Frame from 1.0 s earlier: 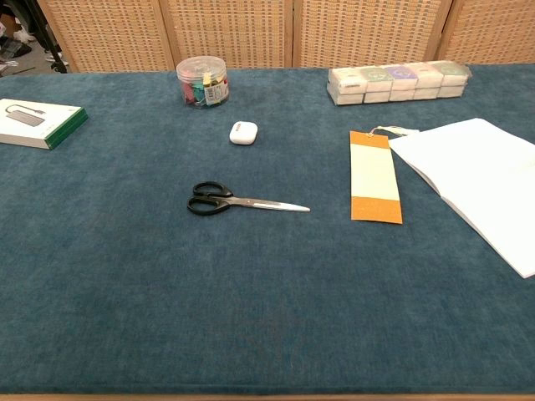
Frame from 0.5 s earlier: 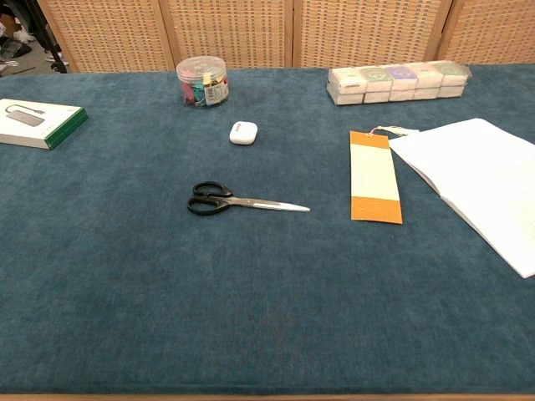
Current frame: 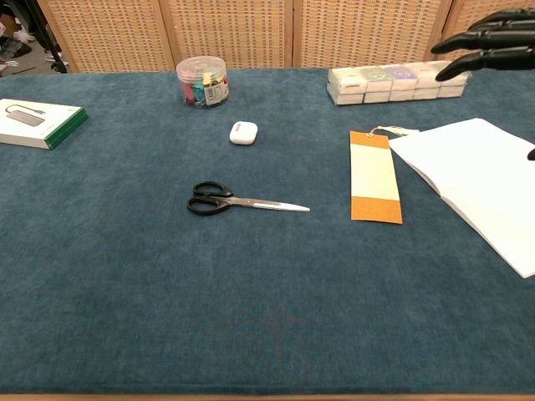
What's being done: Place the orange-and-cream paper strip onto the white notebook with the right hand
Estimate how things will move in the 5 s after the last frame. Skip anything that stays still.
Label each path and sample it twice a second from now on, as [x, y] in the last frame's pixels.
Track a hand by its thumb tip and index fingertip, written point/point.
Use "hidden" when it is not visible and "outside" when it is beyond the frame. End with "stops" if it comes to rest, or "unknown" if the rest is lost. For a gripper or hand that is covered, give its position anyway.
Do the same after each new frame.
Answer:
orange-and-cream paper strip: [373, 176] [373, 176] [373, 176] [373, 176] [374, 177] [379, 178] [378, 173] [391, 108] [459, 36] [533, 99] [533, 151]
right robot hand: [528, 158]/[436, 79] [486, 173]/[391, 142] [443, 180]/[357, 156] [417, 187]/[341, 167] [412, 192]/[344, 172] [412, 196]/[355, 177] [404, 192]/[356, 169] [415, 130]/[367, 100] [475, 61]/[439, 25] [533, 116]/[533, 80] [533, 173]/[522, 136]

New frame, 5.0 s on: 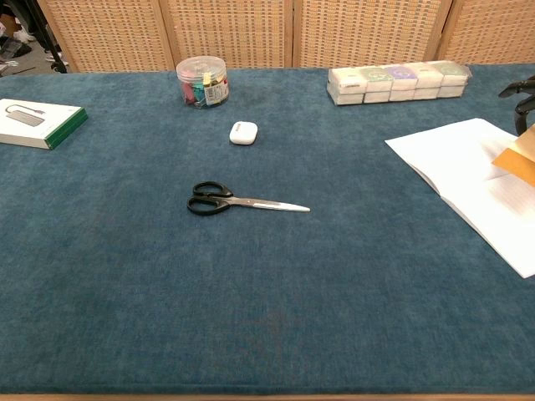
orange-and-cream paper strip: [533, 151] [533, 169] [527, 179] [515, 185] [512, 186] [512, 186] [507, 188] [500, 188] stops
right robot hand: [533, 173]/[522, 136] [533, 193]/[528, 156] [533, 205]/[514, 165] [527, 211]/[498, 171] [523, 211]/[493, 172] [522, 211]/[497, 171] [514, 213]/[492, 174] [510, 211]/[484, 171] [516, 201]/[486, 153] [526, 179]/[489, 119] outside

